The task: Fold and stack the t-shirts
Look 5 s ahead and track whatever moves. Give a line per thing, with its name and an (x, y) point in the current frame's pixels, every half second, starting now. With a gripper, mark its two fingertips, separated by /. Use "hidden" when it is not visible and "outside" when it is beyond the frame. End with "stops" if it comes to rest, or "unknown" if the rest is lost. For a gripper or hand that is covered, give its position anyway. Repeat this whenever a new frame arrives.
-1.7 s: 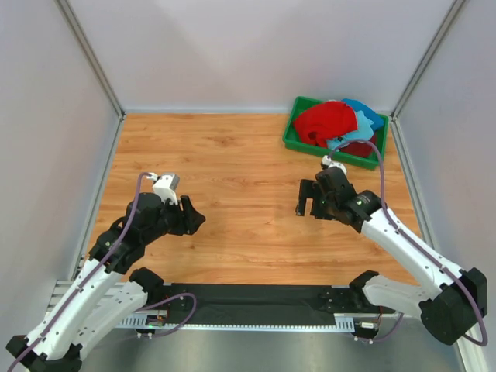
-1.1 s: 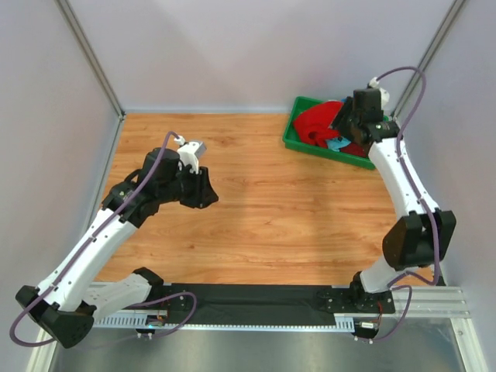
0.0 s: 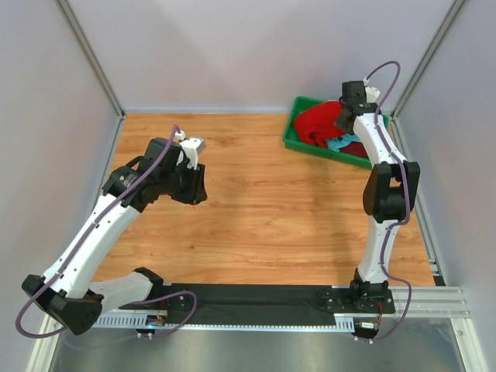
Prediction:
red t-shirt: (324, 122) (324, 107) (305, 122) (263, 188) (246, 216) stops
light blue t-shirt: (351, 131) (349, 131) (345, 131) (341, 131) stops
robot's left gripper: (198, 194)/(208, 197) (194, 188)/(203, 190) (173, 175)/(186, 176) (169, 174)/(187, 176) (208, 197)/(222, 199) (222, 213)/(231, 216) (207, 231)/(220, 234) (205, 231)/(205, 231) (204, 212)/(213, 214) (210, 223)/(220, 226) (212, 230)/(224, 235)
robot's right gripper: (343, 128)/(347, 130) (353, 78)/(353, 78) (318, 29)/(318, 29) (246, 137)/(262, 140) (283, 215)/(299, 220) (291, 228)/(303, 231) (292, 233)/(299, 235) (295, 222)/(295, 222) (296, 213)/(308, 217) (292, 225)/(305, 228) (291, 229)/(302, 232)

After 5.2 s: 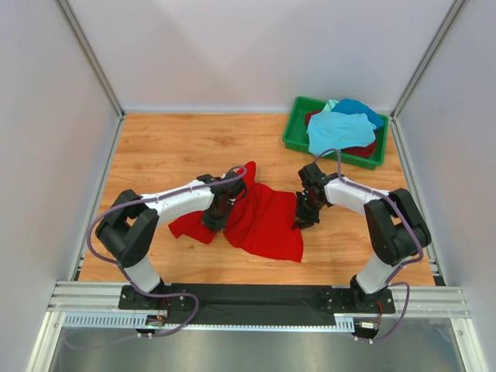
red t-shirt: (246, 217) (246, 217) (230, 211) (221, 206) (211, 208) (203, 210) (203, 210) (204, 210) (204, 211) (214, 214) (207, 209)
robot's left gripper: (213, 232)/(215, 233) (193, 211)/(193, 211) (139, 201)/(139, 201) (145, 210)/(158, 209) (163, 201)/(179, 202) (188, 199)/(205, 201) (190, 205)/(202, 205) (197, 203)/(197, 203) (182, 183)/(182, 183) (158, 162)/(158, 162) (155, 151)/(155, 151)
robot's right gripper: (293, 230)/(295, 231) (300, 216)/(300, 216) (319, 182)/(319, 182) (303, 186)/(322, 191) (284, 202)/(299, 205) (268, 200)/(284, 204) (261, 202)/(273, 204) (266, 201)/(266, 201) (266, 199)/(266, 199) (281, 192)/(281, 192) (309, 195)/(309, 195)

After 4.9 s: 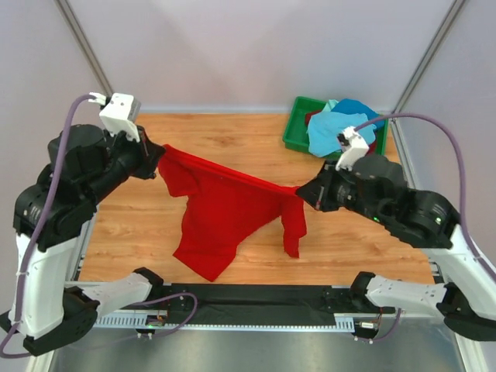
red t-shirt: (225, 208) (149, 212) (162, 204) (186, 196) (184, 199) (179, 207) (206, 211) (255, 207) (262, 204) (254, 205) (243, 207)
robot's left gripper: (163, 145)/(163, 145) (109, 156)/(109, 156) (171, 139)/(171, 139) (157, 144)/(157, 144) (161, 149)/(161, 149) (145, 154)/(145, 154) (133, 169)/(133, 169) (193, 158)/(206, 161) (193, 203)/(206, 205) (198, 208)/(209, 206) (161, 202)/(171, 196)
robot's right gripper: (298, 189)/(298, 189) (320, 209)/(320, 209) (228, 218)/(246, 207) (209, 204)/(217, 197) (197, 202)/(206, 194) (202, 202)/(202, 202) (248, 205)/(248, 205) (307, 187)/(323, 189) (299, 230)/(313, 231) (295, 232)/(307, 232) (281, 226)/(294, 225)

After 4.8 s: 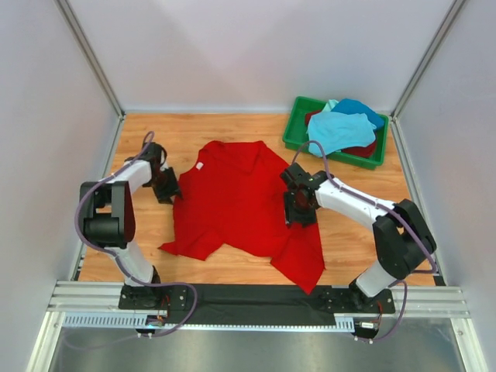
red t-shirt: (245, 207) (240, 207) (236, 206) (232, 196) (229, 188) (229, 188) (229, 188) (229, 187) (232, 186) (234, 179) (234, 179)
robot's left gripper: (173, 204)/(183, 200) (176, 196)/(184, 193) (178, 203)/(186, 199) (163, 199)/(172, 196) (171, 224)/(179, 220) (174, 232)/(181, 228) (174, 233)/(180, 230) (173, 217)/(173, 217) (168, 186)/(168, 186) (172, 167)/(182, 164) (162, 188)/(168, 186)
robot's right gripper: (289, 228)/(301, 228) (280, 228)/(294, 227) (261, 198)/(274, 194) (269, 192)/(287, 186) (287, 230)/(303, 230) (285, 238)/(302, 241) (283, 237)/(295, 240) (293, 238)/(293, 238) (315, 221)/(315, 221) (320, 208)/(327, 209) (310, 208)/(322, 210)

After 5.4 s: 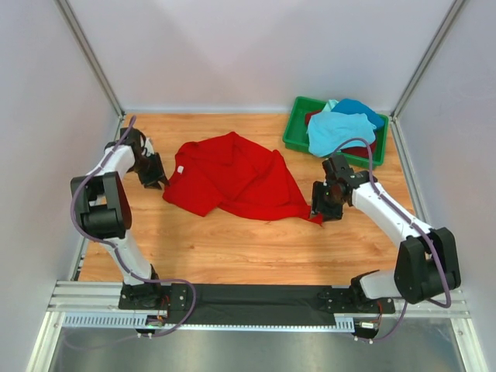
robot's left gripper: (161, 189)/(170, 186) (166, 204)/(175, 199) (162, 212)/(170, 207) (161, 201)/(168, 197) (169, 207)/(170, 206) (170, 215)/(170, 215) (163, 208)/(163, 208) (161, 208)/(161, 208) (161, 208)/(161, 208) (160, 207)/(160, 207) (145, 158)/(145, 158)
robot's right gripper: (309, 219)/(321, 221) (306, 218)/(318, 220) (303, 221)/(315, 224) (303, 223)/(314, 226) (303, 224)/(314, 228) (309, 224)/(322, 229) (314, 208)/(328, 221) (312, 207)/(319, 218) (316, 206)/(321, 215) (319, 210)/(319, 212) (329, 186)/(329, 186)

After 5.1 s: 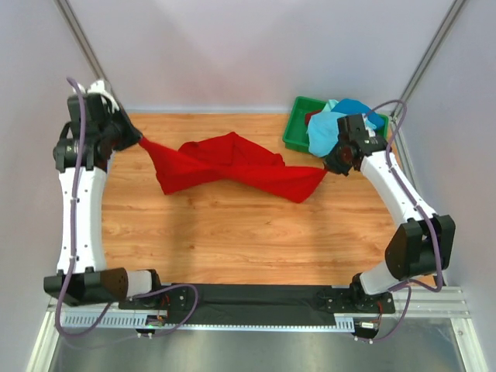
red t-shirt: (231, 166) (216, 118) (200, 148) (236, 211) (236, 216) (236, 218) (236, 218) (236, 217) (236, 214) stops
robot's left gripper: (141, 134)/(141, 134) (90, 23)/(90, 23) (83, 103)/(83, 103) (144, 233)/(144, 233) (138, 250)/(142, 242) (137, 214)/(144, 206) (173, 181)/(178, 178) (183, 146)/(184, 146) (197, 140)/(198, 139) (199, 122)/(207, 119) (191, 122)/(197, 121)
robot's right gripper: (327, 169)/(327, 169) (323, 77)/(323, 77) (318, 134)/(318, 134) (333, 252)/(333, 252) (325, 256)/(332, 260) (303, 202)/(322, 207) (270, 182)/(287, 182) (270, 181)/(285, 181) (274, 183)/(288, 183) (275, 180)/(292, 180) (276, 181)/(295, 180)

